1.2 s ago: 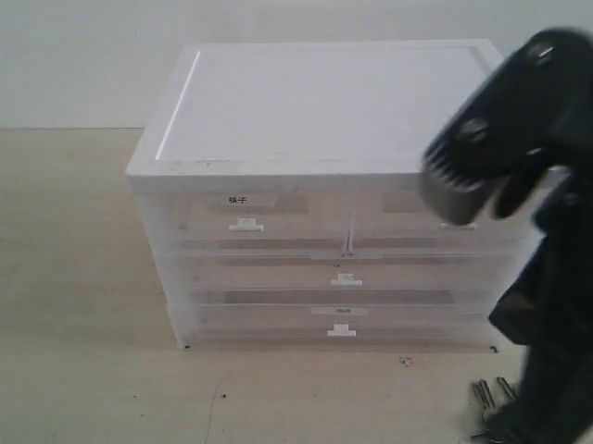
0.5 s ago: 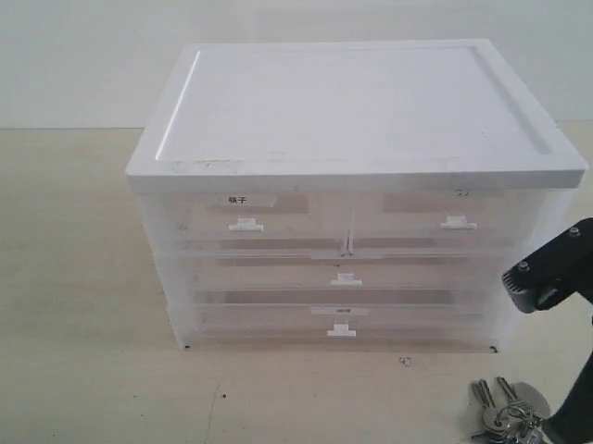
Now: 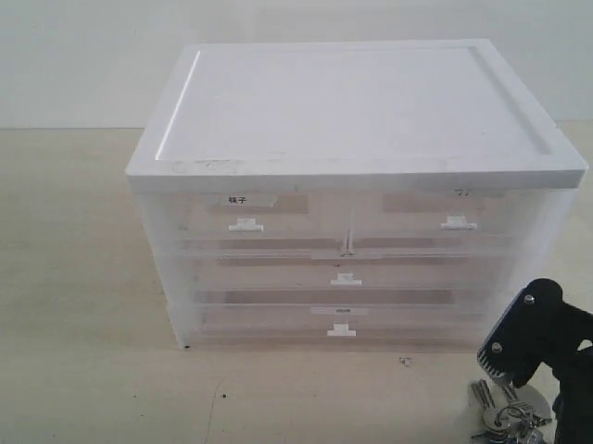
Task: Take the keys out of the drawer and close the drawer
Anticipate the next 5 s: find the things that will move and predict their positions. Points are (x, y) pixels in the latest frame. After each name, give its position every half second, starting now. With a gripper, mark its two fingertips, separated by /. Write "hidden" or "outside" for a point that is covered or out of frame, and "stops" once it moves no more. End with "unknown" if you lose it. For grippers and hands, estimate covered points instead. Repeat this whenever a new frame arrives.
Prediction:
bunch of keys with blue fob: (511, 421) (461, 401) (423, 389) (422, 391) (404, 379) (390, 372) (362, 374) (344, 377) stops
robot's right gripper: (568, 418)/(568, 417) (472, 402)/(473, 401) (401, 396)/(401, 396) (444, 389)/(444, 389) (368, 366)/(369, 365) (408, 355)/(408, 354) (427, 361)/(427, 361) (375, 352)/(375, 352) (447, 166)/(447, 166) outside outside

